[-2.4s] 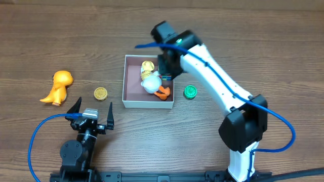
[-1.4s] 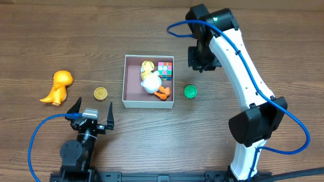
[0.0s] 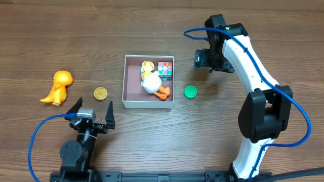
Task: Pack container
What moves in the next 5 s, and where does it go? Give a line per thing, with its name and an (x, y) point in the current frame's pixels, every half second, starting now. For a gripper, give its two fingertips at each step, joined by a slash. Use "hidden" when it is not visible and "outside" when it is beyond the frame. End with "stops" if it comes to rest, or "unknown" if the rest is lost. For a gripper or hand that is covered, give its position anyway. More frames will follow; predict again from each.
robot's left gripper: (83, 99)/(110, 102) (77, 96)/(108, 102) (63, 73)/(97, 81) (59, 75)/(89, 80) (38, 90)/(67, 86) (47, 96)/(72, 95) (47, 92)/(72, 92) (44, 91)/(69, 90) (48, 93)/(72, 92) (48, 89)/(72, 88) (48, 87)/(72, 86)
robot's right gripper: (200, 68)/(224, 70) (198, 67)/(222, 69) (206, 68)/(230, 71) (220, 69)/(243, 75) (219, 68)/(242, 75) (219, 68)/(242, 75) (219, 69)/(243, 76) (219, 69)/(242, 75) stops

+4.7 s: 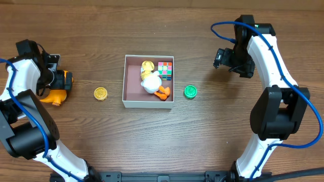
orange toy dinosaur: (59, 88) (59, 88) (58, 87) (50, 58) (106, 54) (127, 60) (135, 68) (135, 72) (135, 81) stops
robot's left gripper: (48, 86)/(71, 86) (49, 88)/(72, 87) (57, 87)/(63, 86) (53, 54)/(59, 54) (107, 55)/(115, 54) (128, 57)/(136, 55) (132, 71)/(140, 69) (130, 72)/(141, 69) (129, 72)/(142, 69) (125, 71)/(144, 67) (87, 66)/(106, 56)
robot's right gripper: (217, 68)/(240, 75) (217, 67)/(240, 74) (217, 67)/(239, 74) (215, 67)/(238, 74) (214, 67)/(237, 74) (213, 66)/(235, 74) (213, 66)/(235, 74) (213, 66)/(235, 74) (213, 66)/(235, 74) (213, 66)/(235, 73) (218, 56)/(242, 62)

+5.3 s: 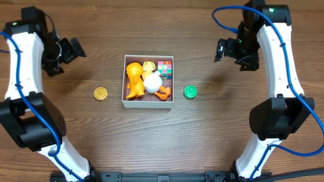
robot's right gripper: (213, 62)/(238, 69) (184, 86)/(209, 86) (190, 92)/(215, 91) (186, 93)/(209, 92) (184, 97)/(207, 97) (182, 92)/(204, 92) (182, 96)/(204, 95) (182, 95)/(204, 95) (184, 94)/(205, 93) (187, 94)/(204, 93) (190, 93)/(201, 92)

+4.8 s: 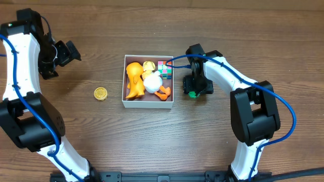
green round toy: (194, 92) (195, 92) (197, 80) (177, 75) (160, 85) (160, 96) stops
robot's left gripper: (59, 75)/(80, 59) (59, 75)/(80, 59) (59, 75)/(80, 60) (58, 75)/(79, 60) (58, 75)/(79, 60) (58, 75)/(79, 60) (58, 75)/(80, 60) (64, 78)/(86, 67) (71, 87)/(94, 79) (85, 81)/(111, 80) (88, 96)/(113, 94)
robot's right gripper: (188, 93)/(203, 92) (190, 93)/(201, 92) (191, 79)/(203, 79) (169, 75)/(182, 73) (153, 84)/(166, 79) (152, 86)/(167, 81) (153, 74)/(175, 67) (215, 35)/(243, 40) (243, 43)/(269, 53) (238, 57)/(261, 65) (240, 51)/(263, 60)

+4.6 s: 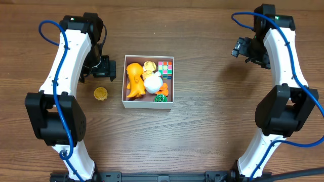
yellow round toy: (101, 94) (101, 94) (101, 94) (101, 94) (101, 94) (101, 94) (101, 94) (101, 94) (101, 94) (102, 95) (100, 79)
robot's left gripper: (85, 83)/(111, 81) (88, 95)/(113, 93) (81, 96)/(106, 92) (88, 90)/(112, 88) (90, 98)/(113, 96) (91, 93)/(114, 91) (91, 96)/(114, 93) (92, 95)/(115, 93) (96, 95)/(111, 94) (98, 96)/(109, 94) (95, 81)/(107, 80)
robot's right gripper: (238, 57)/(262, 65) (240, 50)/(263, 59) stops

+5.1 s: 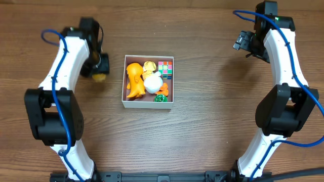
yellow round toy: (99, 75) (103, 54) hidden hidden (160, 77) (163, 79) (166, 81) stops
robot's left gripper: (94, 73)/(105, 72) (130, 50)/(143, 52) (160, 52)/(172, 55) (158, 70)/(170, 73) (157, 73)/(169, 77) (157, 72)/(170, 76) (157, 74)/(171, 79) (125, 34)/(153, 38) (81, 24)/(113, 23) (39, 23)/(78, 17) (40, 23)/(79, 18)
robot's right gripper: (240, 48)/(263, 57) (240, 48)/(263, 57) (240, 48)/(263, 57) (240, 48)/(263, 57) (240, 48)/(263, 57) (240, 48)/(263, 57) (240, 48)/(263, 57) (240, 48)/(263, 57) (238, 44)/(261, 54) (229, 53)/(250, 64) (248, 46)/(275, 60)

